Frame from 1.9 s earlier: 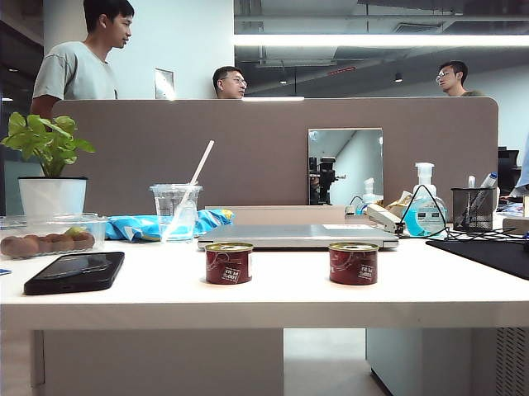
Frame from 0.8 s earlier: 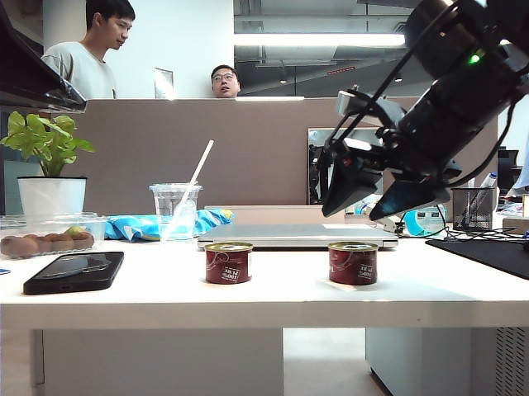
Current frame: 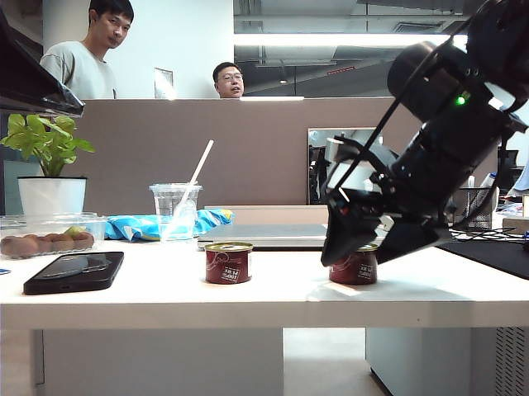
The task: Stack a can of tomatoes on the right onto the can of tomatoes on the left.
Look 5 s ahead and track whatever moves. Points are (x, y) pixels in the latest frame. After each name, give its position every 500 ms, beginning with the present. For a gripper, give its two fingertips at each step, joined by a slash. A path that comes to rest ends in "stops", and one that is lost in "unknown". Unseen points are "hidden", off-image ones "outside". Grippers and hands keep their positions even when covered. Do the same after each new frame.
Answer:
dark red tomato can: (353, 263) (317, 240) (280, 216) (244, 193) (232, 213) (225, 230) (231, 230) stops
robot's left gripper: (83, 109)/(83, 109) (83, 110)/(83, 110) (83, 110)/(83, 110) (83, 110)/(83, 110) (83, 110)/(83, 110) (83, 110)/(83, 110) (83, 110)/(83, 110) (83, 108)/(83, 108) (23, 45)/(23, 45) (19, 44)/(19, 44) outside
robot's right gripper: (328, 262)/(378, 260) (333, 262)/(365, 260) (318, 244)/(347, 244) (230, 189)/(259, 190) (206, 232)/(237, 229) (212, 231)/(243, 228) (209, 239)/(264, 231) (217, 189)/(268, 186) (315, 43)/(316, 43) outside (523, 26)/(524, 26)

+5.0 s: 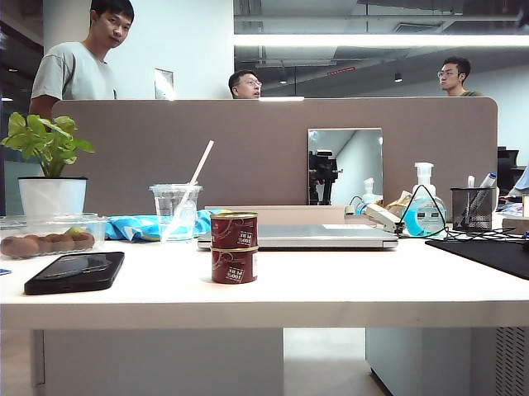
robot's right gripper: (524, 27)/(525, 27) outside outside outside outside outside outside outside outside outside outside

